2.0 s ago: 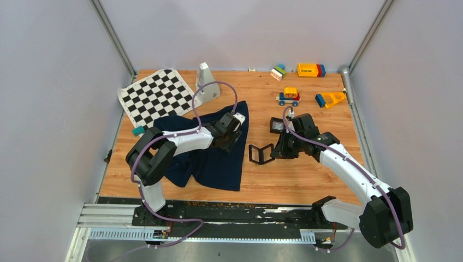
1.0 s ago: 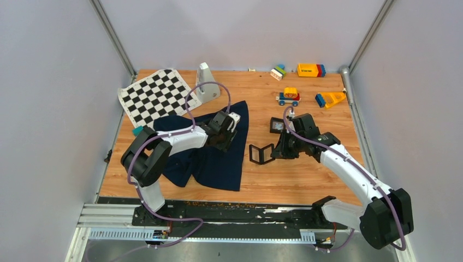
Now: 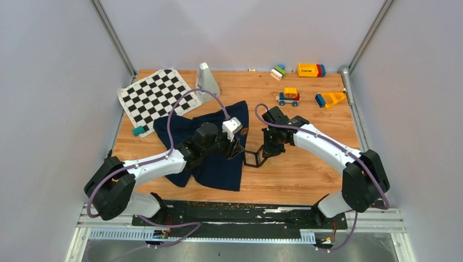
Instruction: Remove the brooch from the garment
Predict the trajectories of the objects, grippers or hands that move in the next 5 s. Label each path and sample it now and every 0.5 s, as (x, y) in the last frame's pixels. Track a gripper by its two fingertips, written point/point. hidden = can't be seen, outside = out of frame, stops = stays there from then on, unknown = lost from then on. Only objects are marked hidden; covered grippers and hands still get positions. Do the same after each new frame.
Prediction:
small round brooch: (245, 131) (257, 111) (260, 105) (260, 104) (260, 104) (261, 104) (262, 105) (261, 112) (259, 120) (259, 123) hidden
robot's left gripper: (239, 144)/(244, 149) (239, 150)/(244, 156) (238, 151)/(245, 157) (227, 145)/(236, 149) (223, 143)/(233, 147) stops
robot's right gripper: (265, 156)/(266, 156) (264, 155)/(268, 155) (261, 152)/(271, 153) (259, 122)/(275, 125) (255, 106)/(269, 107) (257, 103)/(269, 103) (259, 103)/(268, 103) (259, 105)/(265, 105) (254, 120)/(264, 120) (255, 123)/(265, 123) (256, 124)/(264, 124)

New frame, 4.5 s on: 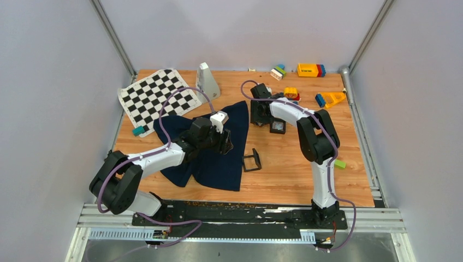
small round brooch: (259, 123) hidden hidden hidden (256, 127) (256, 127) (256, 127) (256, 127) (253, 127) stops
robot's right gripper: (255, 123)/(265, 123) (256, 124)/(264, 124) (242, 131)/(248, 131) (245, 129)/(256, 129) (250, 126)/(261, 127) (253, 127)/(261, 127) (249, 132)/(251, 132) (250, 124)/(260, 125) (256, 123)/(262, 125) (239, 133)/(242, 135) (243, 120)/(254, 122)

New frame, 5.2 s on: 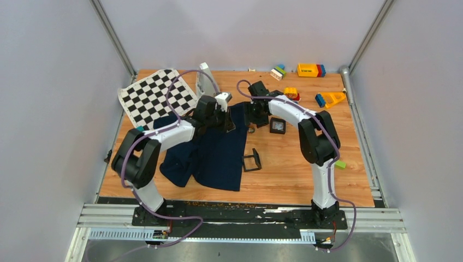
small round brooch: (251, 130) (252, 129) (252, 129) (252, 130) (251, 131) (245, 135) (239, 138) (237, 142) (242, 153) (248, 162) (252, 164)
robot's left gripper: (234, 127)/(235, 127) (240, 128)/(240, 128) (237, 127)/(237, 127) (237, 127)/(237, 127) (237, 127)/(237, 127) (236, 127)/(236, 127) (236, 127)/(236, 127) (230, 126)/(234, 126) (226, 147)/(229, 147) (228, 149)/(231, 149) (230, 151)/(233, 152)
robot's right gripper: (247, 126)/(258, 126) (250, 130)/(260, 129) (248, 130)/(260, 128) (248, 128)/(258, 126) (248, 129)/(256, 127) (238, 137)/(245, 136) (234, 134)/(241, 134) (232, 138)/(238, 137) (232, 157)/(240, 154) (242, 162)/(251, 159) (247, 163)/(255, 160)

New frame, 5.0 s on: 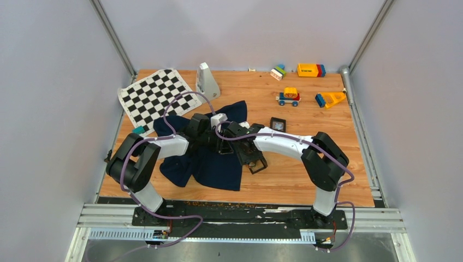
small round brooch: (252, 164) (253, 164) (261, 163) (261, 162) (260, 162) (260, 162) (260, 162) hidden hidden (293, 153) (293, 152)
black hinged display box: (257, 164) (258, 162) (260, 162) (260, 162) (260, 162) (260, 162) (260, 161) (260, 162) (267, 161) (287, 154) (293, 152)
robot's left gripper: (230, 150)/(233, 152) (230, 151)/(233, 152) (230, 151)/(233, 152) (230, 151)/(233, 152) (231, 152)/(234, 153) (231, 152)/(234, 153) (231, 152)/(234, 154) (231, 152)/(234, 153) (230, 149)/(233, 151) (224, 147)/(228, 149) (164, 123)/(185, 122)
robot's right gripper: (247, 163)/(255, 160) (249, 162)/(258, 159) (250, 163)/(258, 161) (237, 157)/(245, 154) (260, 157)/(265, 157) (258, 159)/(260, 159) (265, 154)/(267, 154) (256, 166)/(258, 166) (246, 168)/(249, 167) (273, 155)/(277, 155) (290, 114)/(311, 119)

